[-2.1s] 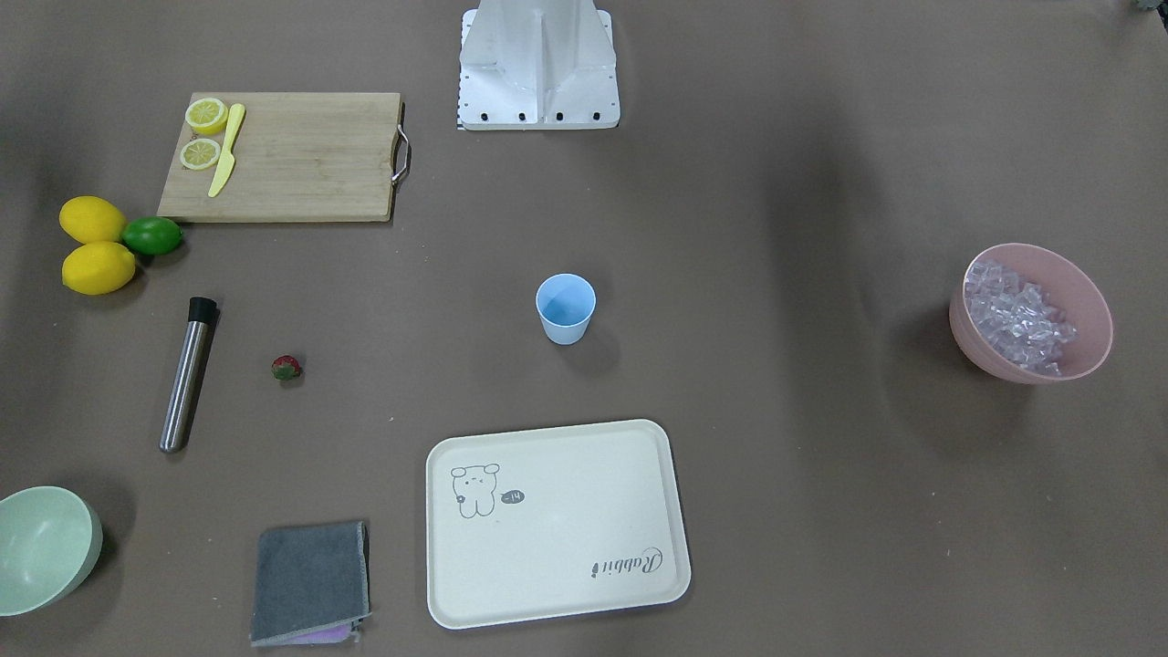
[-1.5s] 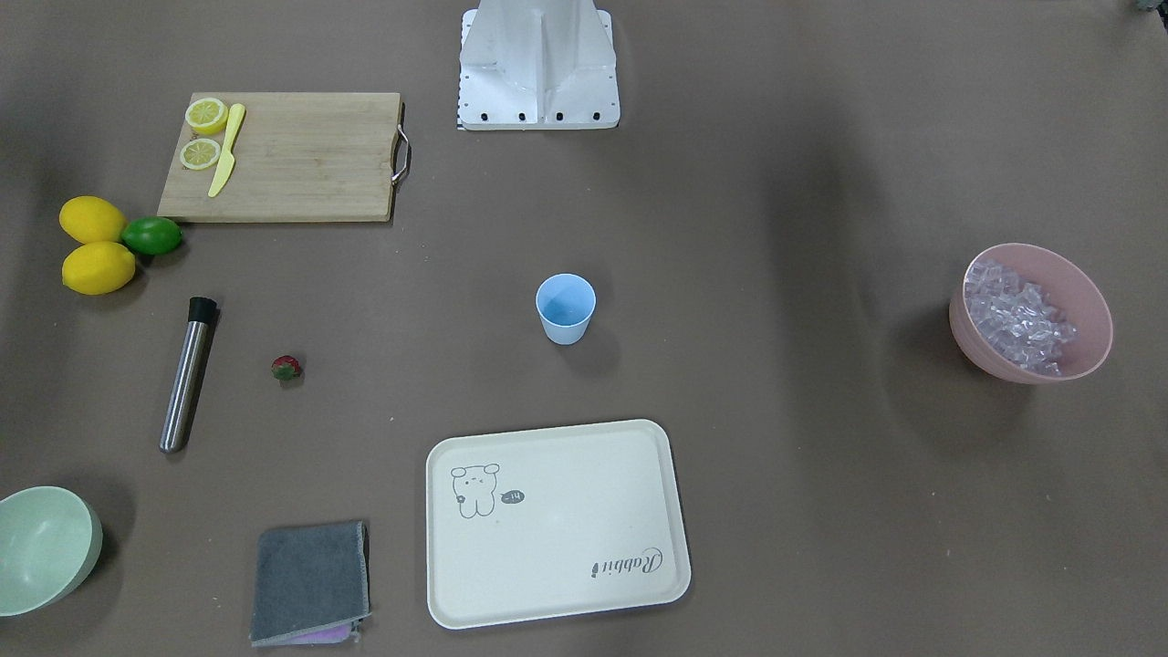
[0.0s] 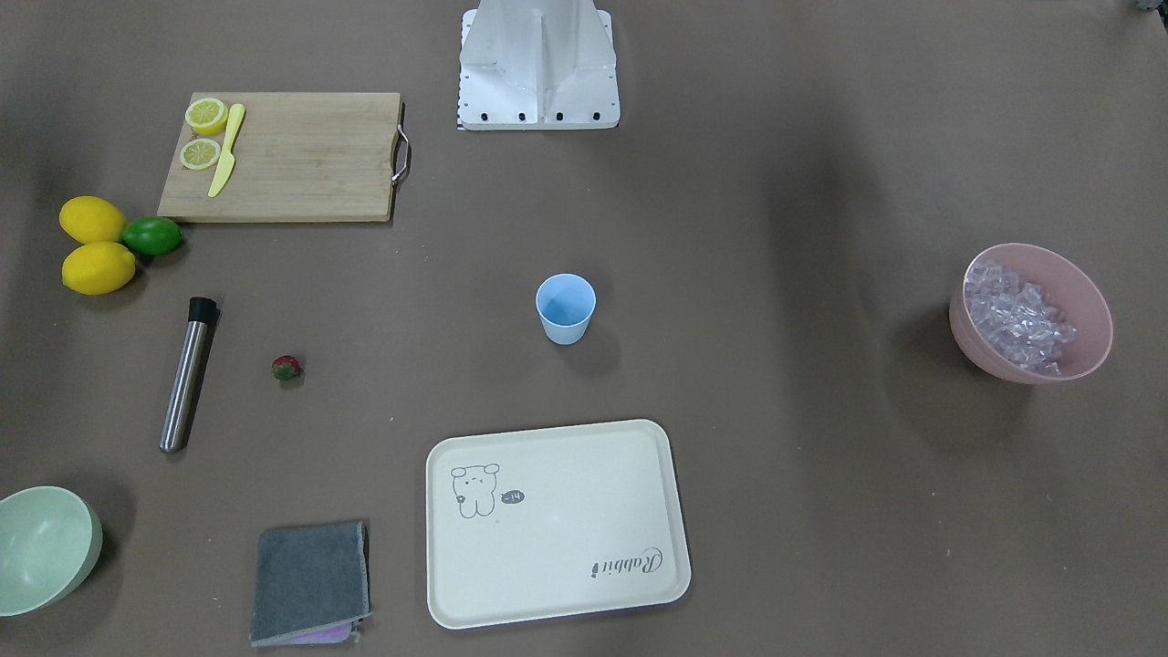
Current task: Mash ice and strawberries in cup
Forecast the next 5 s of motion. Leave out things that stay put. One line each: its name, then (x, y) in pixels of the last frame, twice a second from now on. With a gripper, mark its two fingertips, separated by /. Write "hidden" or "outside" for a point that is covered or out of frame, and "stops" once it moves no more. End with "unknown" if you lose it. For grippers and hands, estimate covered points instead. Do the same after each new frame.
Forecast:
robot's left gripper: outside outside outside outside outside outside outside outside outside/(1153, 258) (1136, 289)/(1071, 292) (1066, 300)/(1012, 305)

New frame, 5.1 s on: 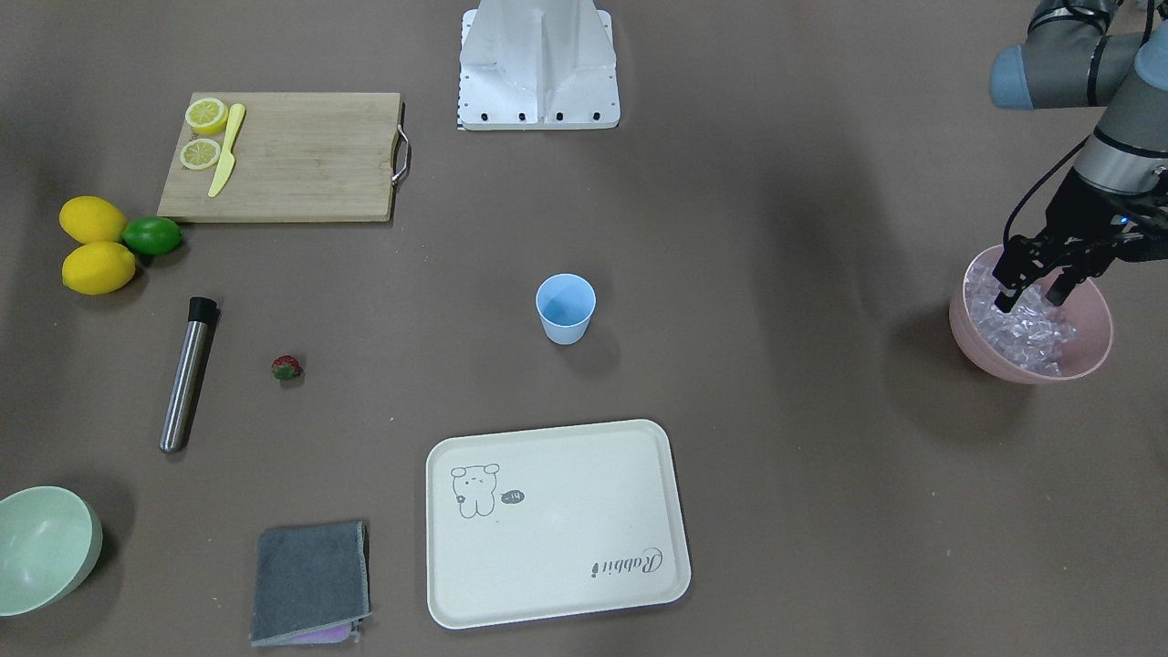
robot's left gripper: (1054, 302)/(1004, 308) (1027, 304)/(984, 311) (1030, 301)/(991, 307) (1033, 299)/(994, 305) (1031, 302)/(993, 308) (1029, 305)/(992, 310) (1021, 315)/(988, 320) (1018, 316)/(990, 320) (1026, 313)/(995, 316) (1031, 299)/(1000, 303) (1027, 300)/(996, 303)

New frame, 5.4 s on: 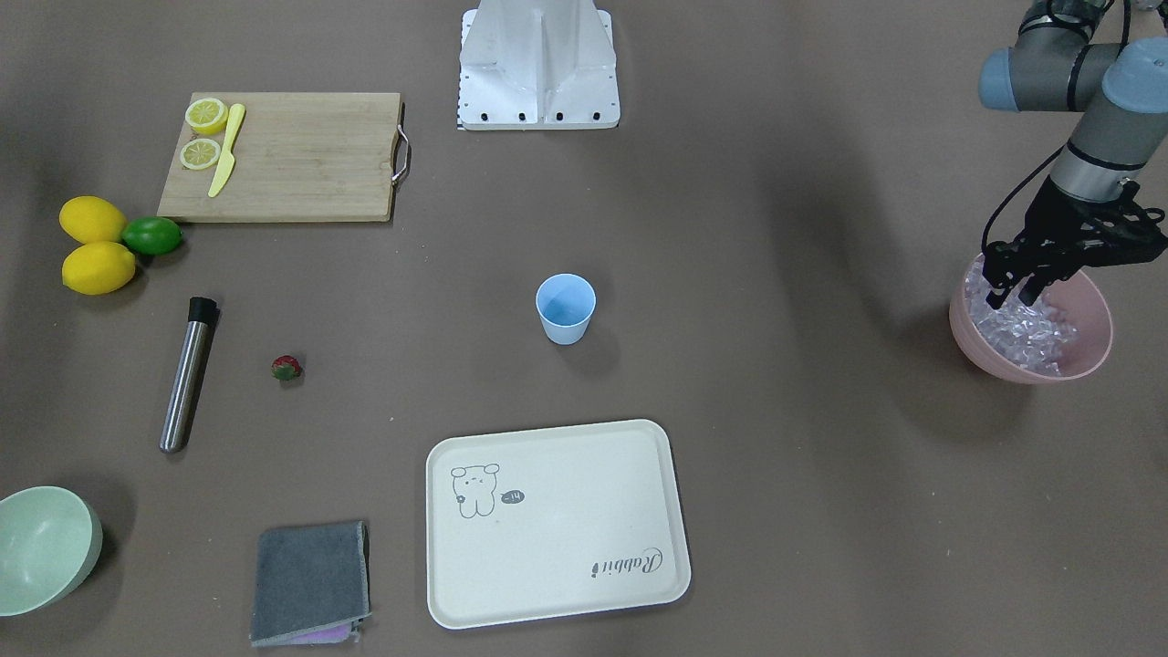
clear ice cube: (1007, 305) (1006, 303) (1004, 301) (1033, 298) (1050, 302) (1032, 315) (790, 281) (630, 265) (602, 277) (578, 288) (574, 300)
robot's left gripper: (1024, 303)/(993, 306) (1017, 304)/(987, 306) (1011, 302)/(990, 303) (1016, 294)/(995, 295) (1090, 303)/(1069, 304) (1036, 319)/(1016, 316) (754, 286)/(734, 281) (611, 263)/(589, 259) (590, 283)/(568, 280) (586, 292)/(564, 289) (591, 290)/(544, 284)

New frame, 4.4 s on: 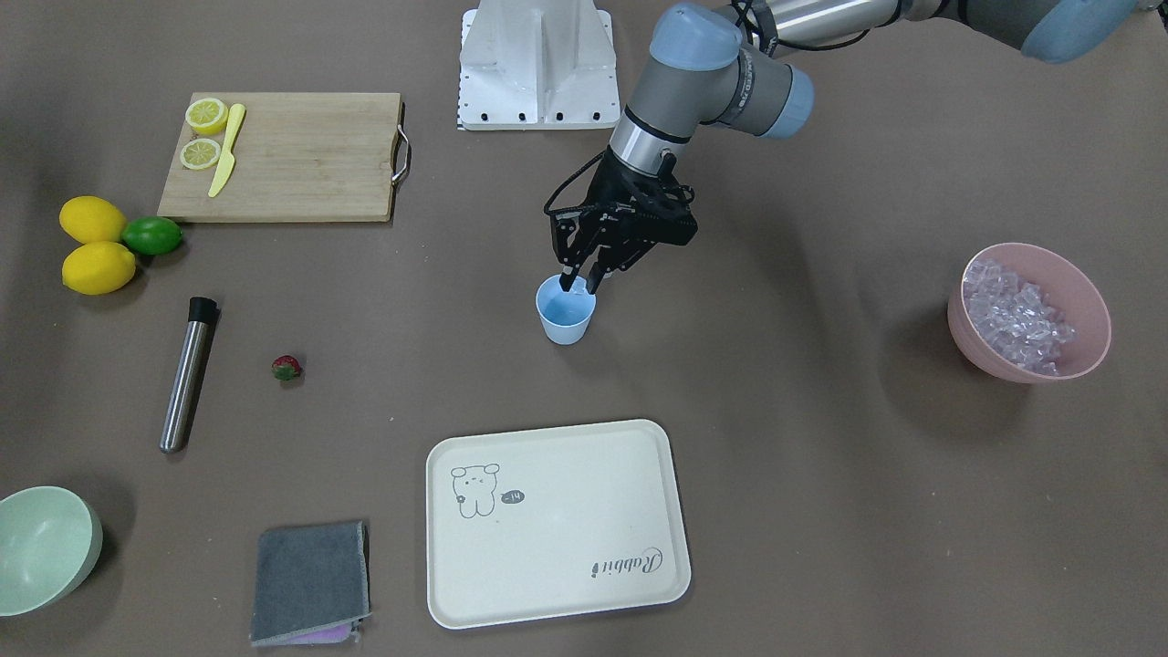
clear ice cube: (579, 287) (575, 298) (571, 309) stops
robot's left gripper: (587, 290)/(566, 288) (584, 291)/(549, 287) (641, 293)/(576, 288) (832, 289)/(759, 290) (1068, 267)/(993, 271) (1138, 242)/(1075, 259) (1120, 291)/(1058, 300) (1088, 316)/(1025, 323) (1087, 318)/(1026, 326) (1089, 328)/(1030, 336) (1089, 327)/(1031, 335)

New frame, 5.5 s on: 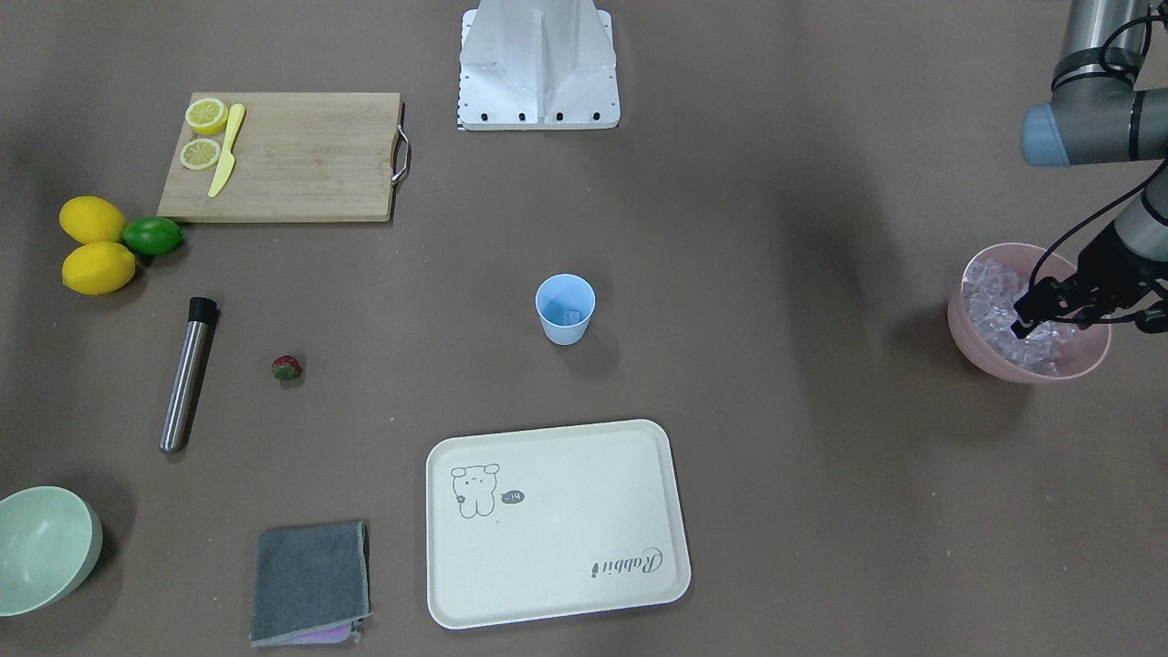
clear ice cube: (1035, 334) (1035, 334) (1035, 334) (1035, 334) (1034, 334) (1033, 334) (1029, 330) (1028, 326) (1051, 317) (1014, 309) (969, 300)
robot's left gripper: (1076, 325)/(1018, 333) (1069, 325)/(1011, 332) (1061, 325)/(1004, 332) (1061, 326)/(1003, 331) (1057, 327)/(1003, 332) (1048, 329)/(1007, 333) (1034, 329)/(1008, 331) (1030, 321)/(1004, 323) (1059, 315)/(1032, 316) (1072, 295)/(1045, 296) (966, 301)/(943, 300)

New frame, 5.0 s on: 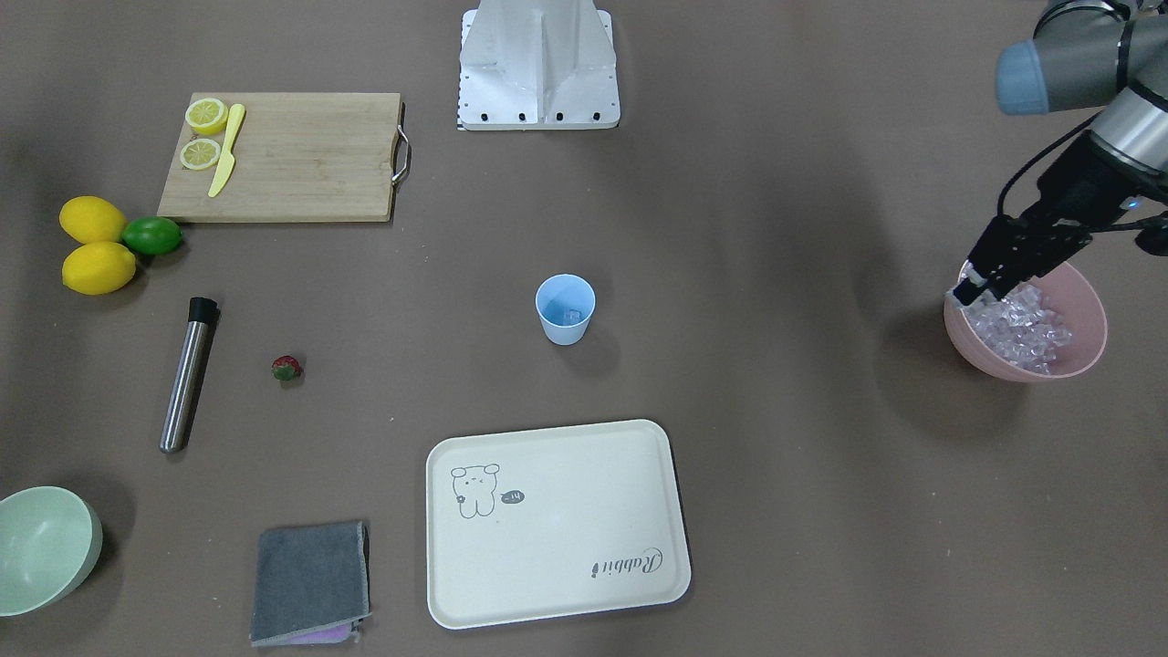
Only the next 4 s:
clear ice cube: (980, 301) (834, 292) (689, 283) (605, 282) (578, 288) (566, 306) stops
robot's left gripper: (980, 300)/(957, 300) (795, 302)/(771, 300) (661, 282)/(636, 281) (605, 282)/(578, 281) (585, 287)/(559, 285) (586, 289)/(551, 287) (603, 286)/(544, 283) (667, 278)/(604, 279) (814, 273)/(747, 278)
robot's right gripper: outside outside outside outside outside outside outside outside (22, 295)/outside

